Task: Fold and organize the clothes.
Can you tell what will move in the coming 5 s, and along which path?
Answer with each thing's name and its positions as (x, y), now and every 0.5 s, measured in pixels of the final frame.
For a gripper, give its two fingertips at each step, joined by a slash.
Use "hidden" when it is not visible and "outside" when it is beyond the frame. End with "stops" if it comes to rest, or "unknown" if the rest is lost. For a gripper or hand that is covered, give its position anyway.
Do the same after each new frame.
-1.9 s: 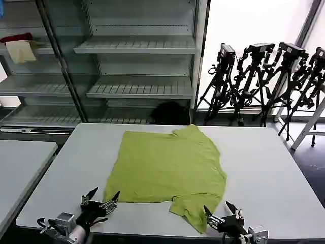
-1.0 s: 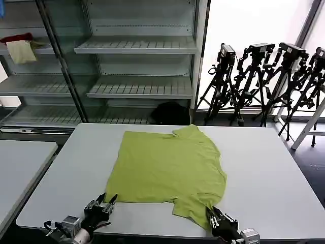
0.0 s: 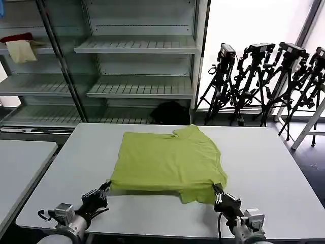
green T-shirt: (170, 164) (170, 160) (170, 156) (170, 156) (170, 157) (170, 157) (170, 157) (171, 157) (169, 163) (165, 172) (163, 182)
robot's left gripper: (111, 179)/(111, 179) (115, 170)/(115, 170) (108, 165)/(124, 167) (102, 158)/(119, 160) (105, 170)/(122, 172) (106, 174)/(123, 175) (114, 176)/(115, 176) (119, 176)/(119, 176) (116, 177)/(116, 177) (106, 192)/(106, 192) (90, 206)/(110, 208)
robot's right gripper: (212, 173)/(212, 173) (208, 160)/(208, 160) (199, 159)/(216, 157) (204, 157)/(221, 156) (211, 169)/(227, 167) (217, 173)/(229, 172) (220, 176)/(220, 176) (221, 176)/(221, 176) (220, 181)/(220, 181) (219, 196)/(219, 196) (212, 209)/(232, 207)

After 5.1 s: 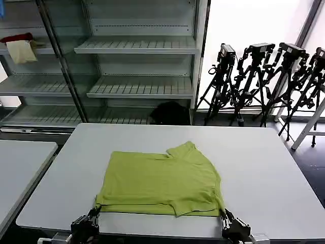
green T-shirt: (162, 185) (162, 185) (162, 185) (162, 185) (162, 185) (162, 184) (161, 182) (161, 181) (161, 180) (160, 188) (160, 193)
robot's left gripper: (89, 206)/(109, 208) (84, 195)/(105, 196) (98, 162)/(116, 165) (103, 147)/(119, 151) (104, 148)/(119, 151) (112, 152)/(119, 154) (116, 156)/(116, 156) (115, 153)/(115, 153) (115, 151)/(115, 151) (112, 167)/(112, 167) (110, 179)/(110, 179)
robot's right gripper: (213, 208)/(233, 206) (210, 190)/(230, 188) (195, 157)/(212, 155) (186, 142)/(202, 140) (186, 144)/(201, 142) (187, 146)/(200, 144) (192, 147)/(192, 147) (192, 143)/(192, 143) (194, 146)/(194, 146) (197, 167)/(197, 167) (199, 180)/(199, 180)

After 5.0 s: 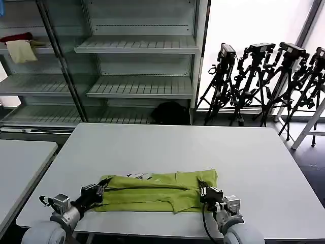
green T-shirt: (160, 193) (161, 195) (162, 195) (162, 195) (162, 195) (160, 194) (138, 192) (95, 186) (105, 186) (115, 187) (116, 189)
robot's left gripper: (110, 179)/(110, 179) (102, 179)/(119, 184) (99, 178)/(116, 182) (92, 183)/(111, 184) (106, 191)/(106, 191) (111, 192)/(111, 192) (80, 174)/(80, 174) (42, 157)/(42, 157) (87, 162)/(87, 162) (121, 172)/(122, 172) (126, 177)/(143, 184)
robot's right gripper: (199, 180)/(199, 180) (193, 184)/(211, 180) (200, 176)/(218, 171) (207, 148)/(227, 146) (214, 139)/(233, 138) (217, 137)/(237, 136) (222, 138)/(242, 138) (225, 143)/(245, 143) (227, 147)/(246, 147) (226, 148)/(245, 148) (224, 148)/(243, 148)

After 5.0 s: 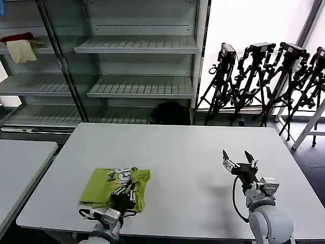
green T-shirt: (116, 189) (116, 189) (116, 189) (116, 189) (116, 189) (117, 189) (102, 183) (76, 173) (51, 162) (72, 166) (105, 174)
robot's left gripper: (126, 177)/(143, 184) (139, 185)/(157, 191) (141, 178)/(159, 182) (79, 167)/(99, 168) (79, 177)/(97, 178) (91, 184)/(92, 184) (97, 186)/(98, 186) (84, 177)/(84, 177) (39, 150)/(39, 150) (68, 158)/(68, 158) (122, 167)/(122, 167)
robot's right gripper: (224, 148)/(243, 148) (224, 148)/(243, 148) (224, 148)/(244, 148) (222, 147)/(241, 147) (224, 148)/(243, 149) (222, 147)/(242, 148) (224, 147)/(243, 148) (226, 149)/(245, 150) (226, 152)/(245, 153) (231, 157)/(250, 158) (231, 155)/(250, 157)

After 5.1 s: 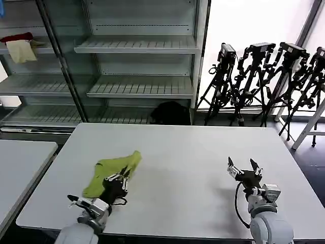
green T-shirt: (111, 175) (132, 180) (132, 180) (132, 180) (132, 180) (135, 180) (153, 179) (163, 178) stops
robot's left gripper: (129, 167)/(130, 168) (151, 165)/(169, 174) (145, 159)/(164, 168) (117, 155)/(136, 161) (110, 155)/(129, 159) (107, 157)/(127, 160) (111, 158)/(131, 161) (112, 157)/(131, 161) (109, 156)/(129, 159) (103, 152)/(123, 155) (95, 153)/(114, 155)
robot's right gripper: (229, 155)/(248, 156) (216, 156)/(235, 156) (185, 166)/(202, 165) (164, 178)/(171, 178) (160, 183)/(160, 183) (163, 182)/(163, 182) (186, 173)/(186, 173) (186, 172)/(202, 173) (216, 160)/(234, 160) (255, 155)/(275, 154) (256, 153)/(277, 151)

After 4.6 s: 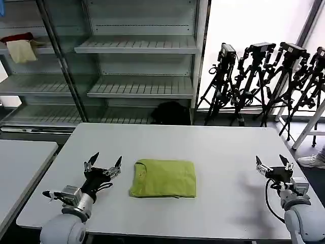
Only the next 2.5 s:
robot's left gripper: (102, 153)/(121, 156) (94, 152)/(113, 154) (90, 152)/(110, 154) (87, 154)/(106, 155) (90, 154)/(109, 156) (84, 155)/(103, 156)
robot's right gripper: (257, 154)/(277, 153) (255, 153)/(275, 151) (255, 153)/(276, 150) (255, 152)/(275, 150) (251, 153)/(272, 151) (250, 153)/(270, 151)

